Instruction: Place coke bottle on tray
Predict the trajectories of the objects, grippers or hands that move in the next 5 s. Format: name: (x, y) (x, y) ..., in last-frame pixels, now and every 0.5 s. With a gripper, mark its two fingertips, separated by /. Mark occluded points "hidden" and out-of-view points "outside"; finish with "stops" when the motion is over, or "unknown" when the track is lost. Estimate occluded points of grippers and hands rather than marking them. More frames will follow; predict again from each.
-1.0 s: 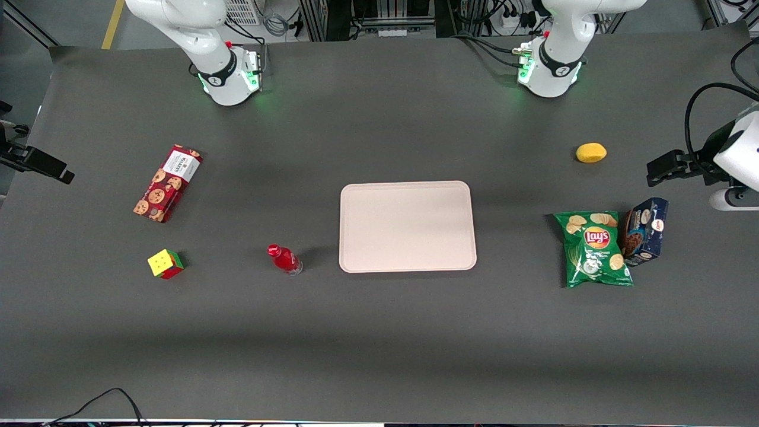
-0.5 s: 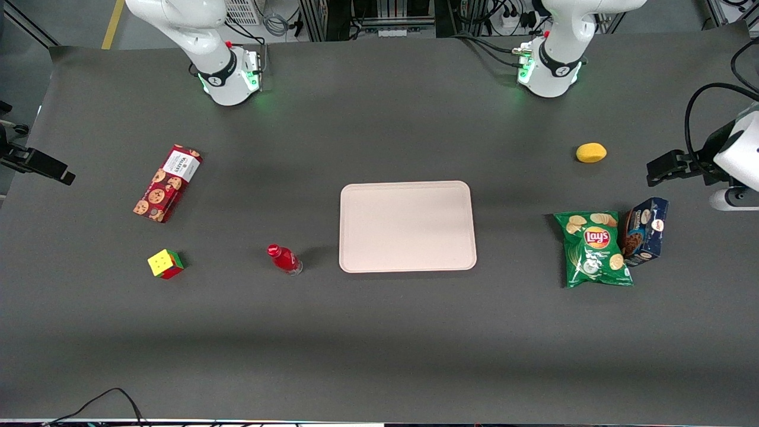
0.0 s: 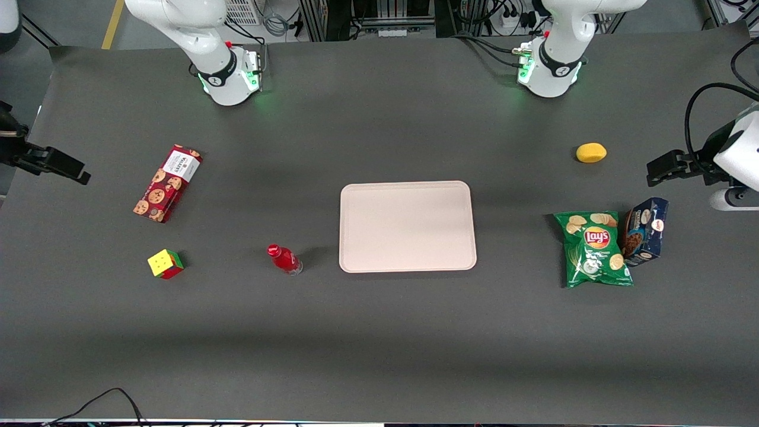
red coke bottle: (285, 259) (285, 259) (285, 259) (285, 259) (285, 259) (285, 259) (285, 259) (285, 259) (285, 258) (281, 242) (278, 227)
gripper: (44, 172)/(86, 181) (110, 174)/(156, 173) (178, 181)/(220, 174) (227, 224)/(264, 216) (243, 237)/(278, 231) (259, 246)/(293, 240) (261, 252)/(294, 246) (263, 256)/(295, 250) (272, 258)/(288, 256) (267, 258)/(284, 255) (258, 226)/(277, 222)

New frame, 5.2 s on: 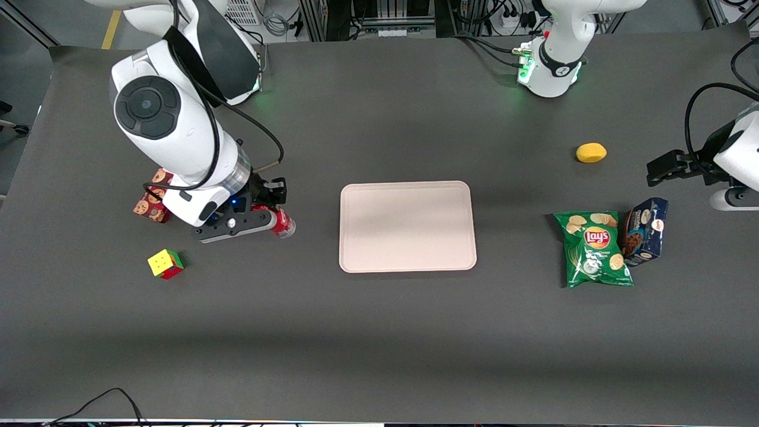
red coke bottle: (276, 221) (320, 212) (354, 217) (356, 228) stops
gripper: (256, 214)/(276, 209) (319, 190)/(338, 187) (345, 219)/(363, 216) (348, 228)/(365, 226) (348, 230)/(364, 228) (349, 231)/(365, 229) (340, 232)/(374, 228) (337, 230)/(374, 225) (233, 185)/(279, 181) (169, 178)/(213, 182) (107, 173)/(144, 180)

